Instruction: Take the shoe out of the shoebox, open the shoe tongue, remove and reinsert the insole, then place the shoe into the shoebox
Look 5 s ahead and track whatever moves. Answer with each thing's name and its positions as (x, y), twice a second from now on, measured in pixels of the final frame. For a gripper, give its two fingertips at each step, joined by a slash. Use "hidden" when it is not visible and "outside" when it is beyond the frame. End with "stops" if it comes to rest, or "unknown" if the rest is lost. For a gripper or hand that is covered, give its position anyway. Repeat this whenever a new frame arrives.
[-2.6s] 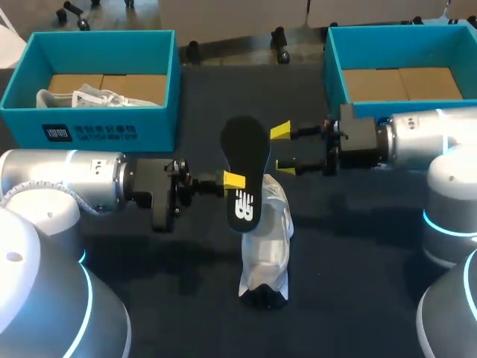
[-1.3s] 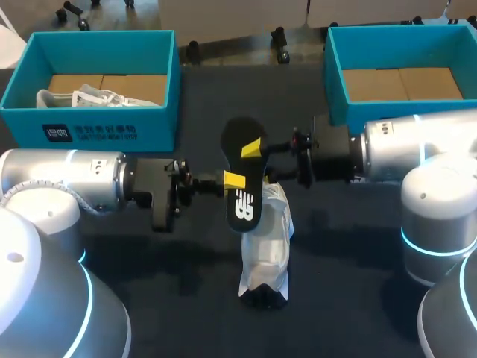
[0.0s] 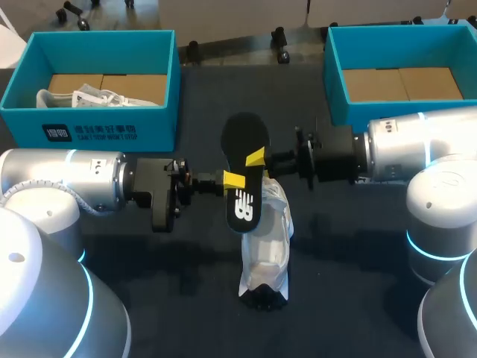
black insole with white logo: (245, 169) (245, 170) (245, 169) (244, 172) (250, 180) stops
robot's left gripper: (244, 183)/(244, 184) (244, 184)/(244, 184) (244, 184)/(244, 185) (238, 170)/(238, 183) (209, 146)/(200, 171) (203, 130)/(182, 148) (211, 126)/(182, 139) (241, 119)/(199, 125) (261, 113)/(214, 118) (271, 109)/(222, 111) (255, 103)/(209, 115)
robot's right gripper: (246, 164)/(248, 168) (246, 163)/(248, 169) (247, 167)/(247, 169) (247, 171)/(247, 172) (252, 179)/(253, 180) stops

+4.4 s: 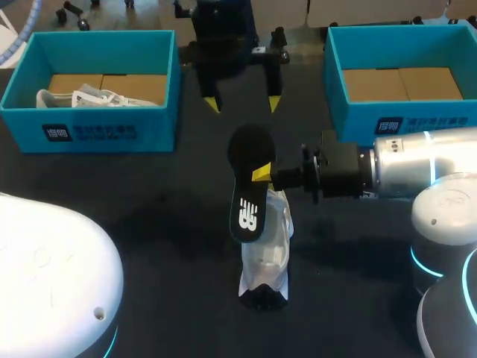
robot's left gripper: (270, 108)/(222, 109) (260, 103)/(213, 112) (229, 105)/(189, 126) (211, 117)/(182, 146) (201, 114)/(188, 150) (205, 133)/(198, 169) (209, 134)/(205, 172) (220, 142)/(222, 180) (237, 150)/(239, 176) (247, 153)/(248, 169) (254, 157)/(255, 167)

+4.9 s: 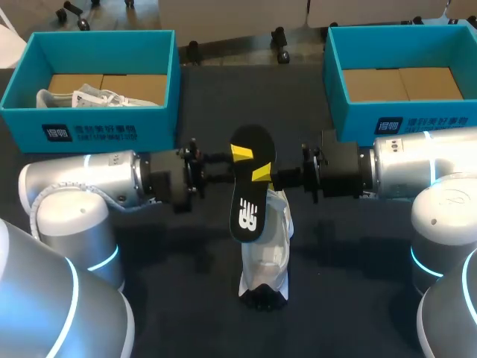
black insole with white logo: (250, 180) (250, 181) (250, 182) (234, 184) (208, 204) (189, 232) (183, 246) (186, 270) (198, 284) (205, 291) (210, 292)
robot's left gripper: (252, 156)/(253, 167) (258, 160)/(258, 165) (259, 161)/(259, 164) (243, 164)/(243, 166) (221, 185)/(221, 188) (207, 227)/(206, 230) (206, 228)/(205, 231) (209, 253)/(208, 257) (217, 264)/(217, 268) (226, 274)/(225, 278) (231, 274)/(230, 277)
robot's right gripper: (253, 179)/(253, 180) (253, 179)/(253, 180) (252, 176)/(254, 183) (260, 185)/(273, 202) (282, 189)/(298, 206) (297, 226)/(313, 221) (312, 244)/(322, 217) (331, 268)/(336, 230) (333, 271)/(332, 229) (322, 266)/(321, 226) (305, 273)/(305, 235)

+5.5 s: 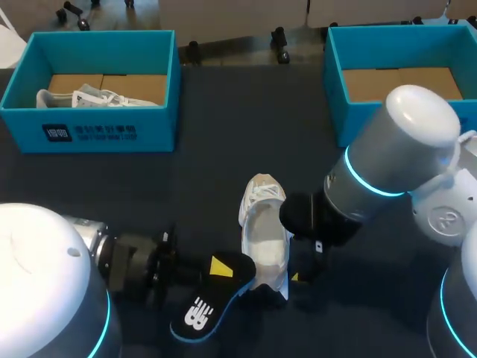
black insole with white logo: (214, 294) (220, 294) (225, 293) (232, 285) (238, 275) (236, 270) (233, 273) (233, 278) (236, 286) (240, 288) (248, 285)
robot's left gripper: (232, 276)/(231, 279) (235, 278)/(234, 281) (241, 278)/(240, 281) (246, 270)/(246, 273) (246, 261)/(246, 264) (244, 255)/(244, 258) (241, 256)/(240, 259) (245, 264)/(244, 267) (250, 272)/(250, 275) (256, 273)/(255, 276) (261, 272)/(260, 275)

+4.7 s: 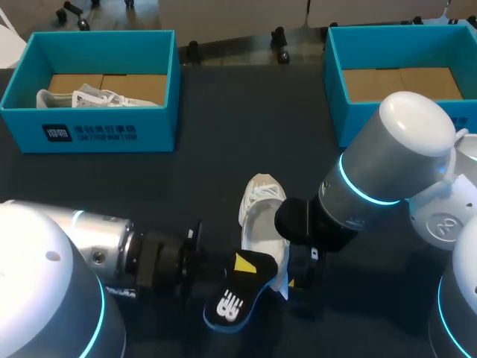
black insole with white logo: (241, 288) (253, 283) (259, 273) (257, 268) (258, 267) (261, 261) (263, 258) (264, 255) (266, 251) stops
robot's left gripper: (255, 272)/(255, 275) (265, 270)/(265, 273) (272, 262)/(271, 265) (266, 258)/(265, 261) (268, 259)/(268, 262) (271, 253)/(270, 256) (270, 251)/(270, 254) (270, 248)/(270, 251) (271, 245)/(270, 248) (272, 244)/(271, 247) (271, 242)/(270, 251)

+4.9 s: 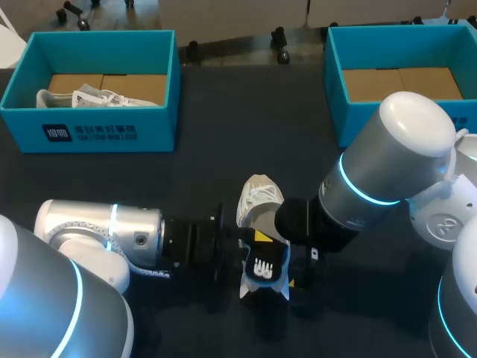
black insole with white logo: (265, 251) (266, 250) (265, 247) (264, 243) (264, 240) stops

